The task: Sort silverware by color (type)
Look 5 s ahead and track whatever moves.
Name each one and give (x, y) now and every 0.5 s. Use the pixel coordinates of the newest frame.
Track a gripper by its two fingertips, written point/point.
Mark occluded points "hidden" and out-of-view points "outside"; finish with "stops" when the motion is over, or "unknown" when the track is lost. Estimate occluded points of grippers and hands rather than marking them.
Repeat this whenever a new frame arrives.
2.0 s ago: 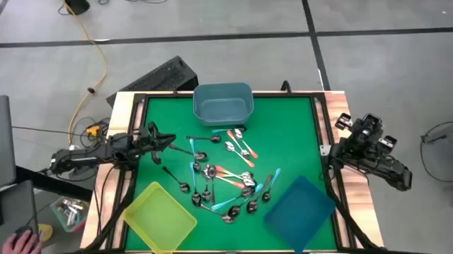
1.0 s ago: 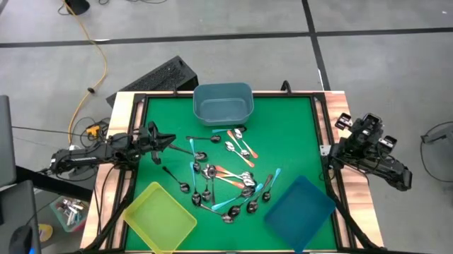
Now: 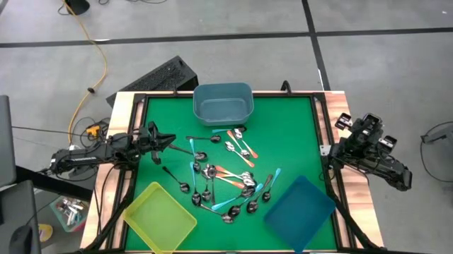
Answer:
robot's left gripper: (176, 137)/(176, 138) (176, 137)/(177, 138) (174, 130)/(174, 130) (172, 127)/(173, 128) (172, 127)/(173, 128) (173, 127)/(173, 128) (172, 127)/(172, 127) (166, 121)/(166, 121) (167, 112)/(167, 113) (181, 113)/(182, 114) (185, 121)/(187, 123)
robot's right gripper: (378, 122)/(371, 119) (378, 122)/(371, 119) (378, 122)/(371, 119) (354, 132)/(347, 128) (303, 135)/(300, 132) (285, 142)/(284, 140) (284, 136)/(284, 133) (293, 124)/(293, 120) (283, 119)/(284, 116) (267, 124)/(269, 120) (247, 139)/(249, 131)

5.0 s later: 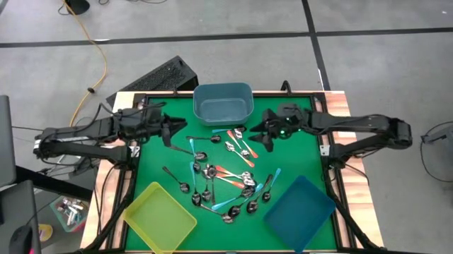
red-handled silver spoon: (246, 143) (246, 143) (246, 143) (246, 143) (246, 143) (246, 143) (250, 143) (253, 143) (263, 153) (291, 194) (303, 216)
robot's left gripper: (185, 121)/(187, 123) (184, 122)/(185, 125) (182, 121)/(183, 124) (180, 122)/(182, 124) (180, 122)/(182, 124) (180, 122)/(182, 124) (180, 122)/(182, 124) (180, 122)/(182, 125) (180, 122)/(182, 125) (180, 121)/(182, 124) (176, 115)/(179, 118)
robot's right gripper: (247, 139)/(249, 131) (240, 144)/(243, 138) (241, 147)/(245, 140) (244, 145)/(251, 136) (241, 144)/(248, 135) (243, 143)/(249, 136) (247, 142)/(247, 141) (246, 141)/(246, 141) (257, 155)/(257, 155) (286, 203)/(286, 203) (302, 213)/(302, 213)

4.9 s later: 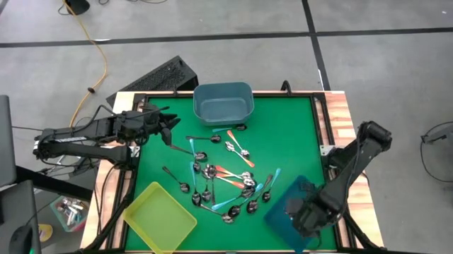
red-handled silver spoon: (304, 217) (299, 212) stops
robot's left gripper: (177, 116)/(180, 119) (176, 115)/(179, 118) (177, 117)/(180, 121) (177, 118)/(180, 121) (179, 121)/(181, 124) (178, 121)/(181, 124) (178, 122)/(180, 125) stops
robot's right gripper: (302, 213)/(302, 213) (296, 213)/(296, 213) (294, 214)/(293, 210) (297, 217)/(296, 210) (273, 181)/(275, 176) (251, 186)/(252, 180) (235, 201)/(233, 192) stops

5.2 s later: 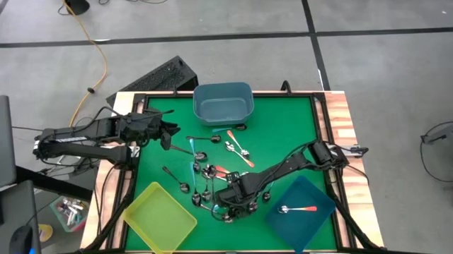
blue-handled dark spoon: (234, 198) (232, 196) (222, 188) (196, 192) (175, 196) (172, 201) (168, 206) (170, 210) stops
robot's left gripper: (177, 125)/(180, 128) (177, 126)/(180, 128) (179, 130)/(181, 133) (172, 131)/(171, 134) (150, 117)/(148, 120) (151, 119)/(149, 122) (153, 121)/(151, 124) (153, 121)/(152, 125) stops
robot's right gripper: (235, 201)/(233, 194) (235, 198)/(235, 197) (224, 192)/(224, 191) (182, 188)/(182, 188) (170, 199)/(170, 199) (164, 207)/(164, 207) (164, 209)/(164, 208) (167, 213)/(167, 213) (170, 214)/(170, 213) stops

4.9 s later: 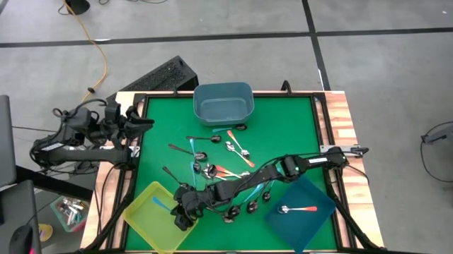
robot's left gripper: (155, 122)/(154, 125) (155, 123)/(154, 126) (157, 126)/(156, 129) (158, 127)/(157, 130) (170, 143)/(170, 147) (182, 159)/(181, 163) (181, 167)/(180, 171) (181, 167)/(179, 172) (179, 172)/(176, 176) (177, 171)/(172, 178) (178, 174)/(173, 180)
robot's right gripper: (170, 213)/(171, 211) (169, 214)/(170, 210) (158, 209)/(159, 205) (176, 193)/(177, 189) (213, 174)/(214, 170) (249, 176)/(250, 171) (253, 174)/(253, 170) (274, 146)/(275, 142) (263, 161)/(263, 158) stops

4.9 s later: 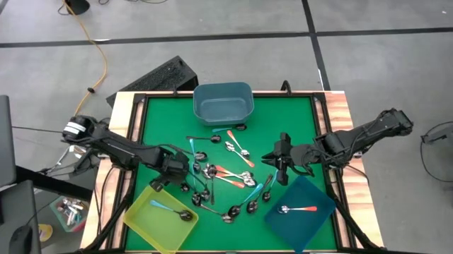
black spoon: (177, 180) (178, 179) (181, 178) (189, 160) (196, 143) (204, 134) (213, 135) (213, 132) (213, 122) (214, 110) (213, 93)
robot's left gripper: (178, 174)/(173, 179) (177, 175)/(174, 178) (177, 177)/(177, 177) (188, 165)/(188, 165) (198, 137)/(198, 137) (207, 136)/(207, 136) (213, 138)/(213, 138) (213, 137)/(213, 137) (213, 131)/(213, 133) (203, 120)/(206, 126) (194, 99)/(197, 104)
robot's right gripper: (261, 162)/(262, 159) (261, 163)/(261, 159) (261, 161)/(261, 158) (259, 160)/(260, 156) (251, 141)/(252, 137) (226, 136)/(230, 124) (206, 140)/(209, 125) (208, 136)/(209, 130) (209, 133)/(209, 132) (212, 106)/(213, 106) (214, 92)/(214, 92)

